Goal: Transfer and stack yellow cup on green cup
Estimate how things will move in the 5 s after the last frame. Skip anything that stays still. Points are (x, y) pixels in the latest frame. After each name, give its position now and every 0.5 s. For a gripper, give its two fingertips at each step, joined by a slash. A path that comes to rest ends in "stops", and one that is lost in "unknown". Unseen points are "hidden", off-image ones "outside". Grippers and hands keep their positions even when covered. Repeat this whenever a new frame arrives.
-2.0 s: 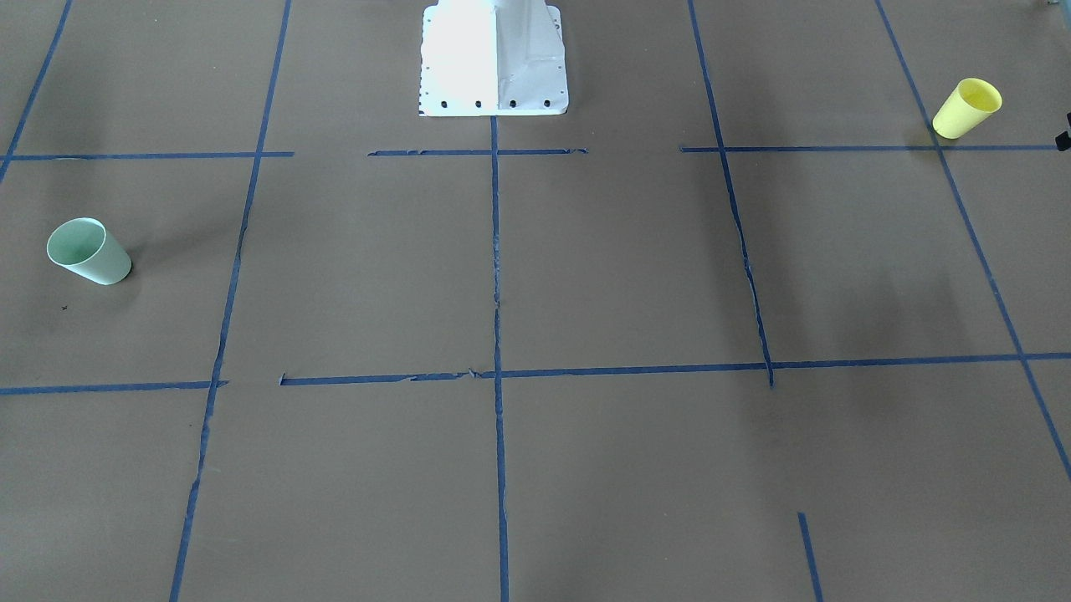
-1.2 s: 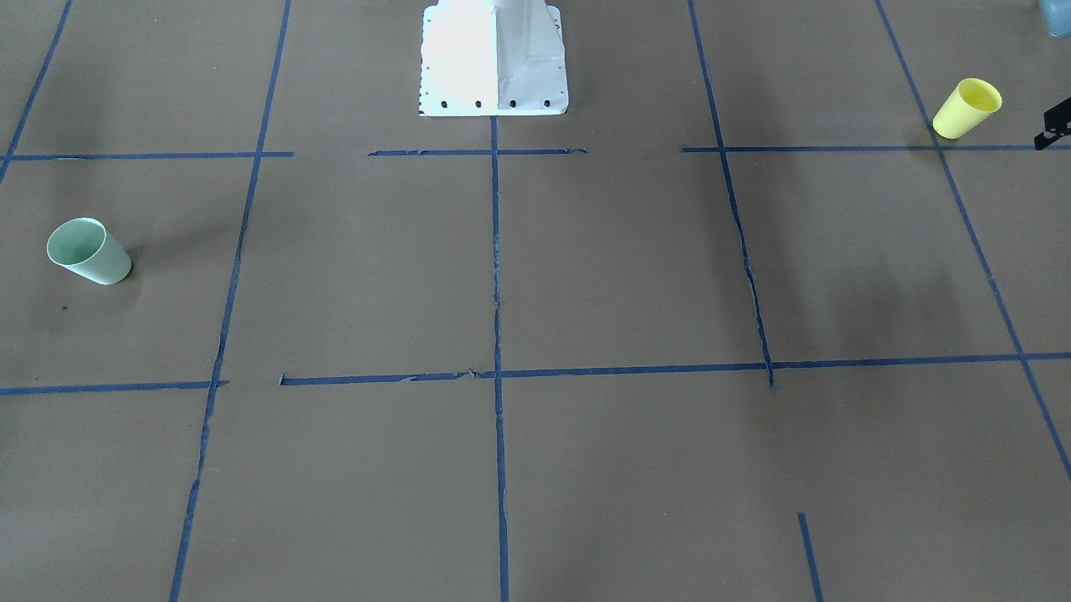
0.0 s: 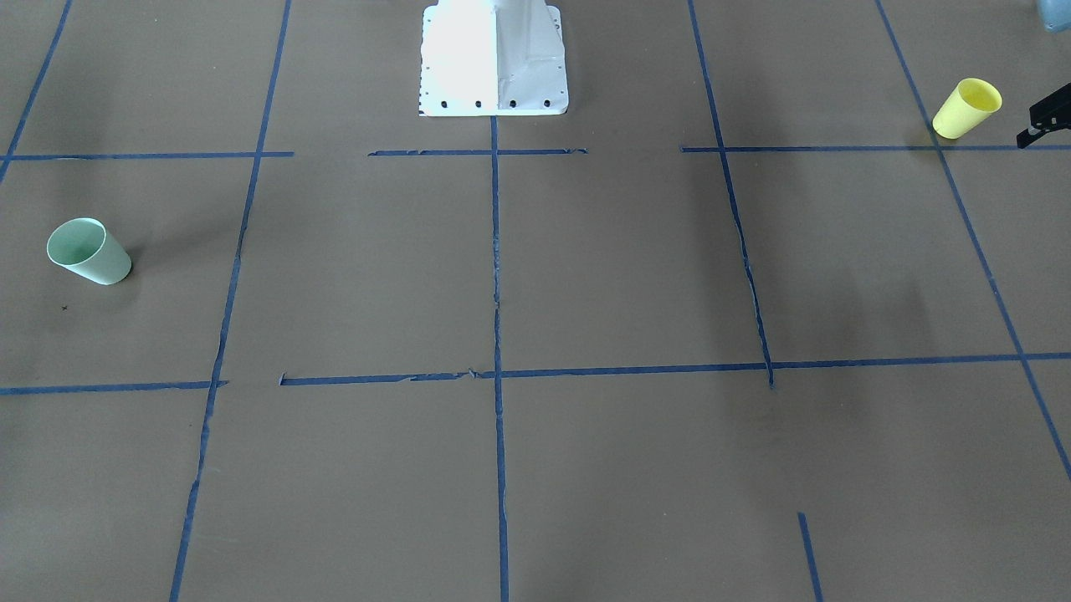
robot's left gripper: outside/(1021, 145) (1027, 159)/(976, 158) (995, 166)/(946, 186) (971, 168)/(934, 207) (946, 151)/(929, 200) (947, 102)/(955, 152) (946, 98)/(968, 143) (940, 108)/(967, 149) (942, 102)/(973, 138) (948, 91)/(982, 125) (953, 90)/(986, 123)

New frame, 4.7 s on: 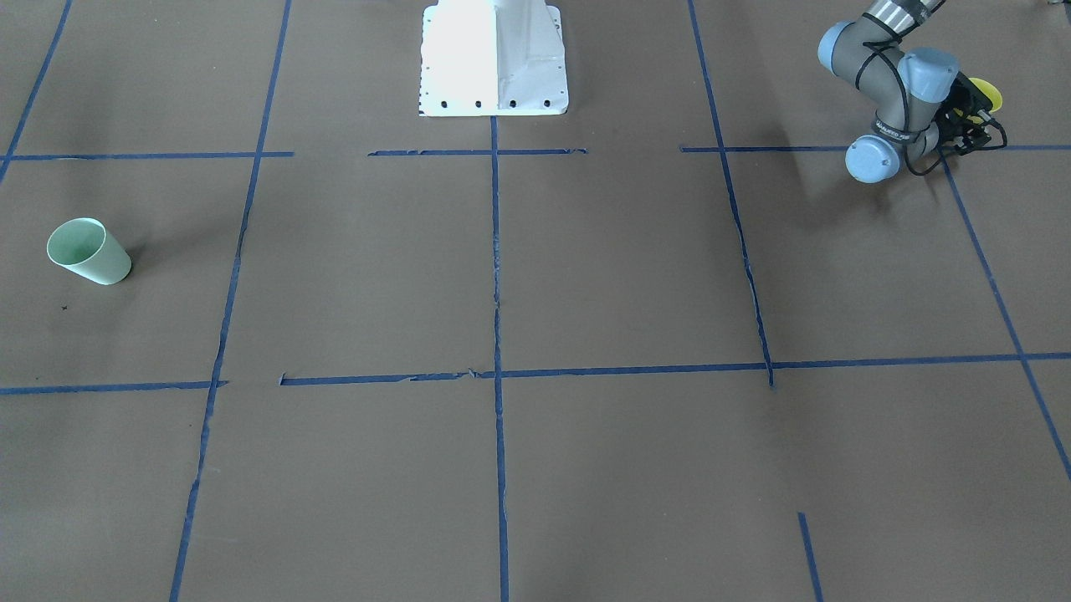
yellow cup: (966, 109) (974, 104) (1002, 125) (1031, 147) (1032, 187) (968, 272) (903, 358) (815, 379) (715, 331) (620, 265) (573, 220)
robot's left gripper: (950, 90)/(984, 123) (957, 91)/(988, 121) (979, 84)/(1002, 109) (1018, 106)/(1034, 137) (1053, 190)/(1055, 225) (1012, 305)/(992, 332) (933, 388)/(896, 404) (832, 414)/(782, 413) (729, 365)/(682, 347) (627, 300)/(589, 268) (564, 252)/(534, 217)
robot's right gripper: outside outside outside outside outside outside (48, 134)/outside (151, 147)/(86, 180) (290, 159)/(229, 189) (398, 174)/(334, 198) (464, 170)/(399, 190)

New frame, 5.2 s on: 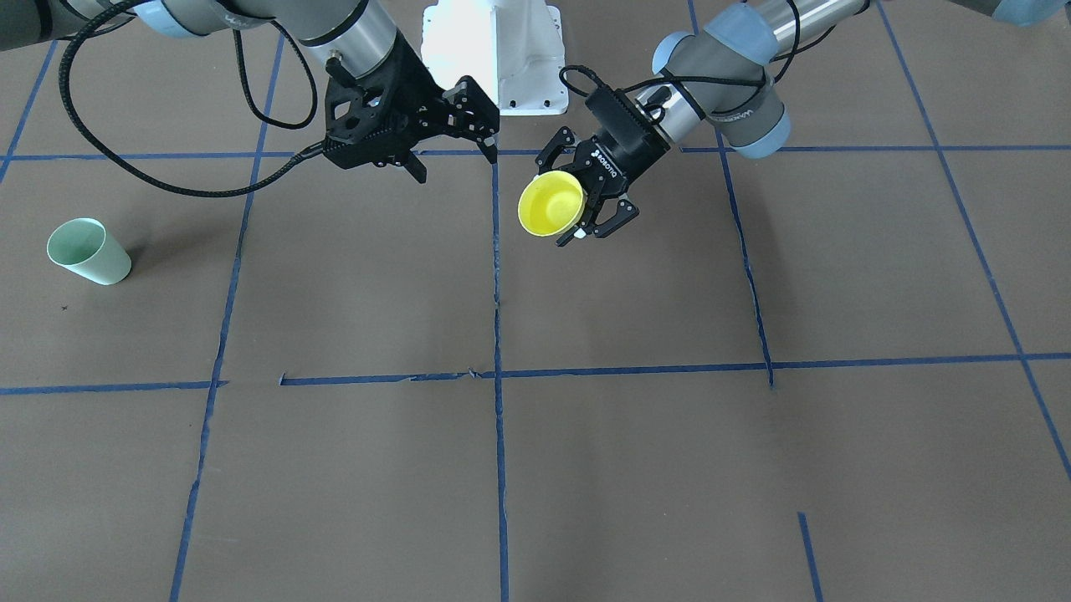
yellow cup: (554, 201) (537, 181) (530, 168) (523, 154) (516, 141) (513, 133) (511, 125) (507, 127) (501, 134) (480, 150) (402, 192)
robot's left gripper: (557, 244)/(528, 207) (539, 224)/(512, 187) (525, 203)/(500, 166) (517, 189)/(492, 152) (516, 182)/(491, 145) (509, 168)/(484, 130) (506, 164)/(481, 126) (515, 168)/(481, 116) stops
robot's right gripper: (489, 160)/(424, 179) (506, 135)/(443, 154) (508, 134)/(446, 152) (512, 132)/(450, 150) (513, 131)/(452, 149) (516, 130)/(455, 147) (507, 133)/(476, 142) (495, 136)/(493, 136) (493, 140)/(491, 140) (477, 157)/(475, 157) (420, 199)/(418, 200)

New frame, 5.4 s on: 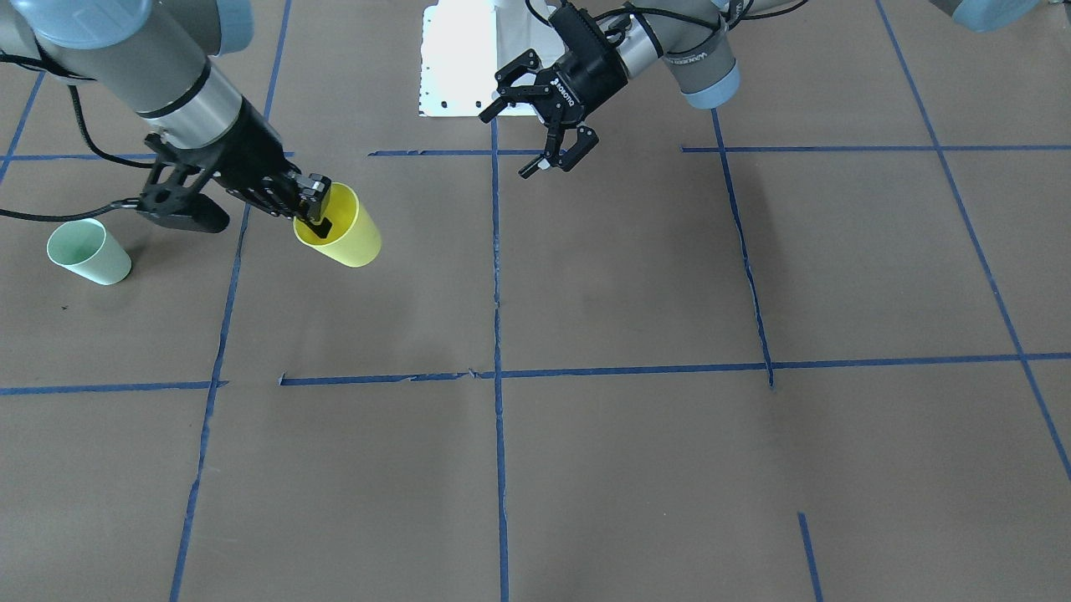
yellow cup: (340, 226) (207, 226) (74, 226) (62, 228) (54, 230) (53, 227) (58, 225) (70, 235) (79, 242) stops
robot's left gripper: (519, 173)/(483, 122) (522, 178)/(483, 125) (519, 174)/(479, 122) (520, 176)/(479, 126) (518, 173)/(477, 124) (515, 170)/(475, 120) (514, 169)/(473, 119) (515, 174)/(473, 127) (570, 218)/(520, 187) (700, 269)/(643, 253) (869, 292)/(803, 272)
robot's right gripper: (328, 232)/(326, 232) (178, 241)/(176, 241) (67, 229)/(65, 229) (37, 237)/(35, 236) (38, 233)/(36, 233) (44, 224)/(42, 223) (49, 221)/(46, 220) (68, 223)/(29, 209) (72, 206)/(22, 193) (38, 197)/outside outside

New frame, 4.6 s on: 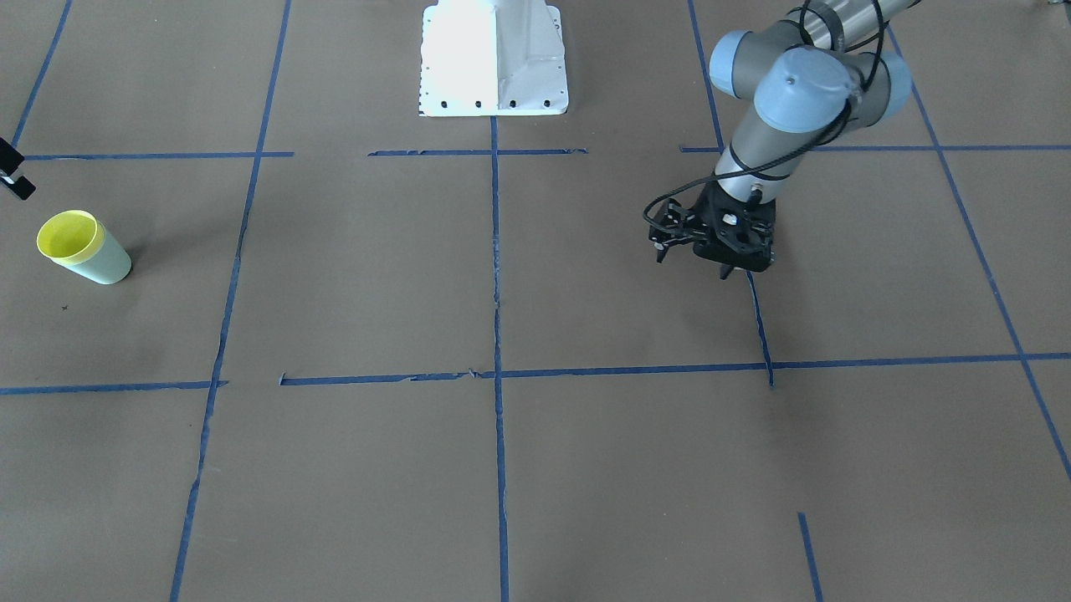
robot's left gripper: (717, 274)/(659, 258) (893, 291)/(827, 270) outside/(1028, 229) outside outside outside stops
robot's right gripper: (31, 195)/outside outside outside outside outside outside outside outside outside outside outside

